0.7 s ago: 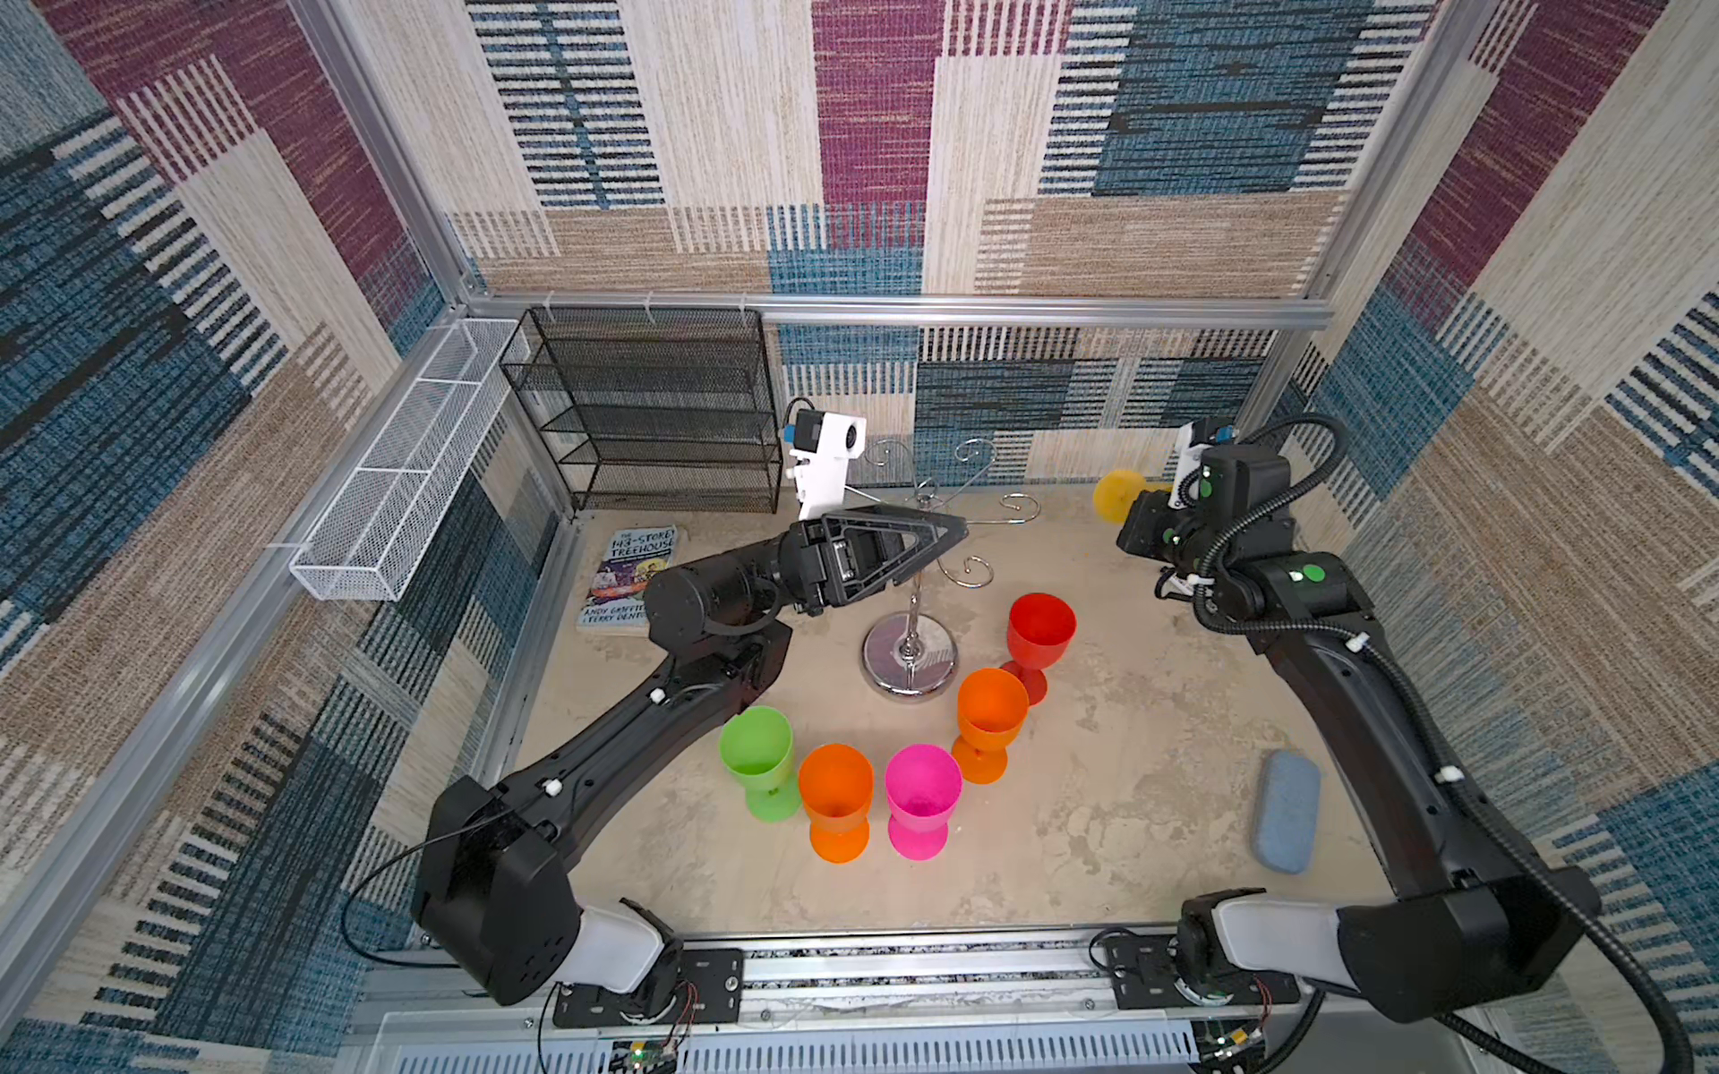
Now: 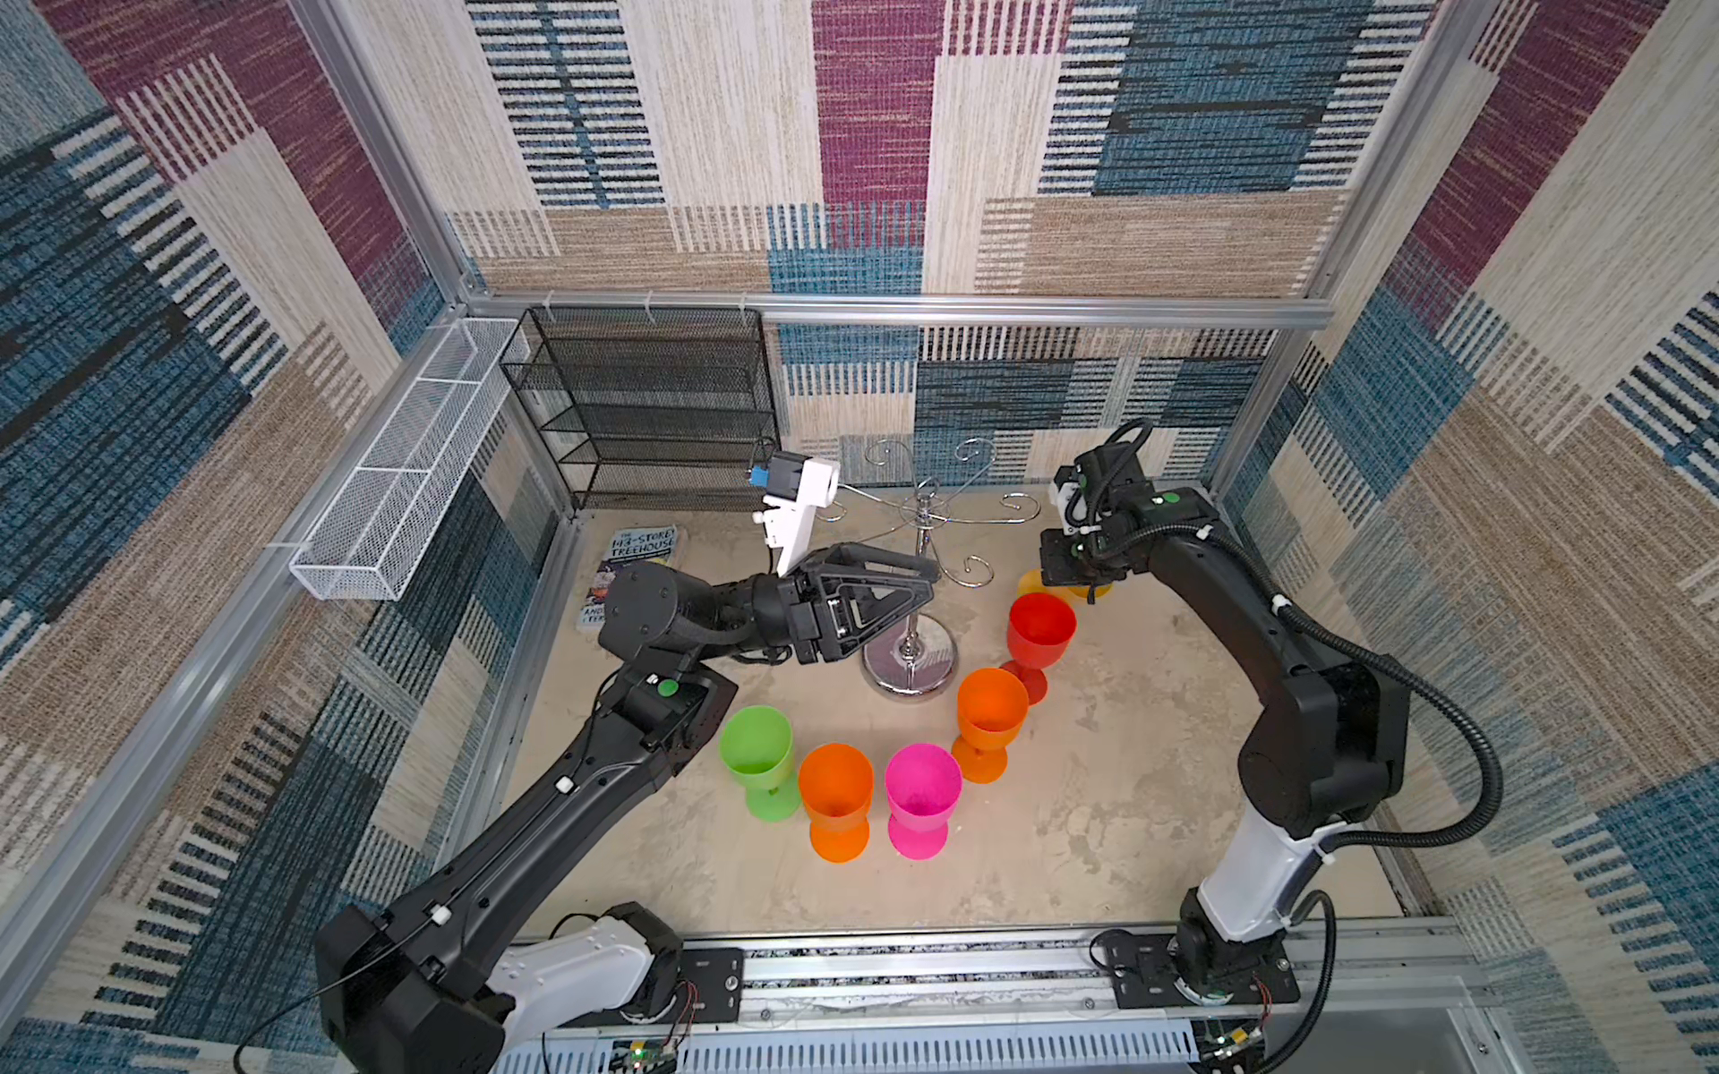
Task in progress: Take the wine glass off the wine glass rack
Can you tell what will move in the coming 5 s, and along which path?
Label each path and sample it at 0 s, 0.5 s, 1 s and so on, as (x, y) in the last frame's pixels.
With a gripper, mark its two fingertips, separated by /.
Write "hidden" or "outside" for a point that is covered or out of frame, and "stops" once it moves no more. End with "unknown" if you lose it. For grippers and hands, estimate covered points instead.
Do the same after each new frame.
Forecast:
robot's left gripper: (938, 570)/(930, 590) (937, 575)/(928, 596) (933, 581)/(923, 603) (936, 582)/(926, 604) (939, 585)/(929, 606) (862, 557)/(878, 581) (711, 588)/(759, 593) (649, 640)/(691, 639) stops
robot's right gripper: (1050, 569)/(1053, 569) (1045, 575)/(1047, 575) (1041, 570)/(1043, 569) (1039, 561)/(1049, 560) (1034, 541)/(1059, 538) (1072, 540)/(1105, 538) (1129, 586)/(1196, 591) (1136, 594)/(1201, 608) (1125, 631)/(1188, 647) (1126, 624)/(1190, 637) (1132, 608)/(1198, 620)

